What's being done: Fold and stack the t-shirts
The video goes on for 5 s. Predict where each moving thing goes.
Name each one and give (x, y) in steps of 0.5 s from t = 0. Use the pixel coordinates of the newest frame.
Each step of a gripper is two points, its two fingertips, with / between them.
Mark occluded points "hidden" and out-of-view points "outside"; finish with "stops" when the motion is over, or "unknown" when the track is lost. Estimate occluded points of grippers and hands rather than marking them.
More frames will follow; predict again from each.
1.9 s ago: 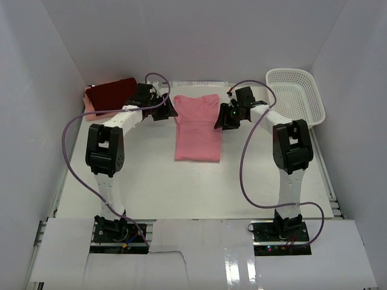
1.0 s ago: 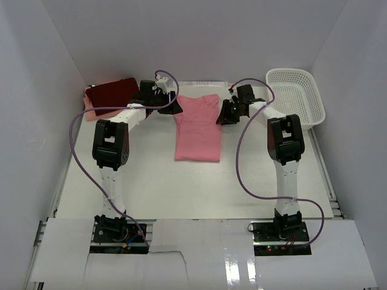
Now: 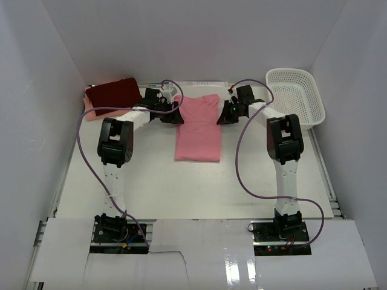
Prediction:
robot's left gripper: (178, 121)/(184, 122) (175, 118)/(182, 119) (177, 118)/(184, 120) (176, 116)/(183, 118) (178, 112)/(185, 114) (180, 114)/(187, 116) (181, 116)/(187, 118) (184, 122)/(186, 122) (185, 122)/(185, 122) (184, 120)/(184, 120) (182, 113)/(182, 113)

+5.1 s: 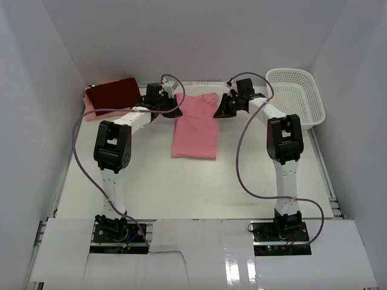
pink t-shirt: (196, 126) (194, 125) (194, 125) (194, 125) (194, 125) (194, 125) (194, 125) (194, 126) (195, 138) (193, 143) (192, 143)
robot's left gripper: (181, 114)/(181, 114) (177, 113)/(177, 113) (177, 113)/(177, 113) (175, 116)/(178, 116) (164, 96)/(169, 96) (177, 132)/(181, 131) (190, 142)/(192, 141) (189, 154)/(191, 154) (196, 170)/(199, 169) (186, 172)/(192, 172) (170, 164)/(176, 162)
robot's right gripper: (215, 116)/(215, 116) (213, 113)/(213, 113) (213, 115)/(213, 115) (211, 120)/(215, 121) (214, 102)/(221, 103) (212, 141)/(212, 141) (199, 147)/(199, 147) (203, 153)/(203, 153) (210, 167)/(210, 167) (212, 162)/(219, 162) (217, 180)/(226, 181)

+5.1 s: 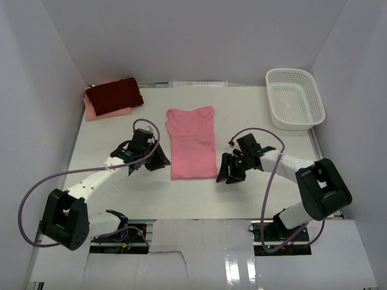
pink t-shirt: (192, 143) (192, 143) (192, 143) (192, 143) (192, 143) (193, 143) (194, 148) (193, 152) (191, 144) (191, 135) (191, 132)
robot's left gripper: (165, 165)/(170, 163) (160, 178)/(164, 174) (160, 183)/(168, 176) (165, 178)/(173, 170) (170, 177)/(175, 172) (177, 175)/(177, 175) (177, 185)/(177, 185) (177, 183)/(177, 183) (171, 159)/(171, 159) (172, 128)/(172, 128) (174, 116)/(174, 116)
robot's right gripper: (217, 180)/(226, 182) (207, 172)/(214, 174) (211, 173)/(211, 173) (211, 173)/(211, 173) (211, 173)/(211, 173) (212, 173)/(212, 173) (218, 179)/(218, 179) (218, 179)/(218, 179) (210, 157)/(210, 157) (207, 132)/(207, 132) (207, 119)/(207, 119)

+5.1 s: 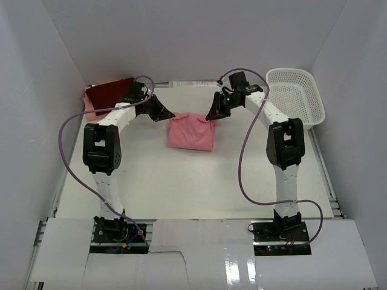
robot's left gripper: (174, 116)/(174, 116) (173, 108)/(173, 108) (171, 111)/(177, 102) (166, 98)/(173, 90) (181, 99)/(181, 99) (191, 115)/(191, 115) (187, 111)/(187, 111) (186, 92)/(186, 92) (192, 119)/(192, 119) (192, 133)/(192, 133) (189, 121)/(189, 121)
robot's right gripper: (207, 119)/(207, 119) (211, 116)/(211, 116) (209, 109)/(213, 111) (205, 103)/(209, 104) (195, 112)/(195, 112) (200, 115)/(200, 115) (212, 113)/(212, 113) (209, 102)/(209, 102) (196, 125)/(196, 125) (199, 140)/(199, 140) (200, 133)/(201, 133)

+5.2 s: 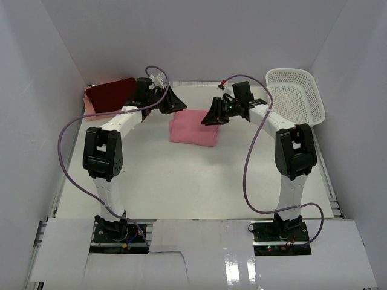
pink t-shirt: (194, 127) (194, 127) (194, 127) (194, 127) (195, 127) (187, 122) (174, 114) (153, 102) (130, 94) (119, 96) (116, 96)
robot's left gripper: (182, 109)/(186, 107) (171, 122)/(182, 117) (169, 120)/(181, 117) (174, 119)/(181, 117) (180, 119)/(180, 119) (177, 117)/(177, 117) (156, 101)/(156, 101) (150, 87)/(150, 87) (116, 79)/(116, 79) (97, 91)/(97, 91) (98, 96)/(99, 95)
robot's right gripper: (202, 123)/(205, 124) (209, 128)/(215, 129) (210, 128)/(216, 129) (210, 129)/(216, 130) (212, 130)/(219, 131) (215, 130)/(222, 131) (216, 132)/(222, 133) (216, 133)/(223, 133) (218, 136)/(224, 136) (217, 137)/(224, 138) (215, 141)/(222, 142)

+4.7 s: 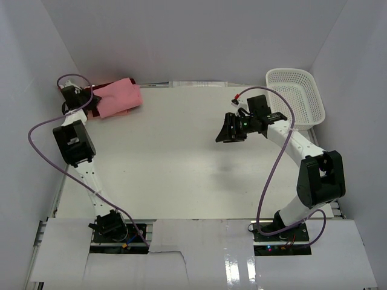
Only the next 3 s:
pink t-shirt: (118, 97) (114, 95) stops
robot's left gripper: (99, 98)/(99, 98) (94, 88)/(95, 87) (89, 78)/(90, 78) (86, 79)/(88, 76) (90, 84)/(94, 79) (80, 93)/(96, 83) (102, 139)/(118, 132)
robot's right gripper: (216, 140)/(223, 141) (215, 141)/(222, 142) (215, 144)/(222, 145) (215, 145)/(222, 146) (215, 145)/(221, 146) (215, 130)/(227, 126) (220, 136)/(232, 129)

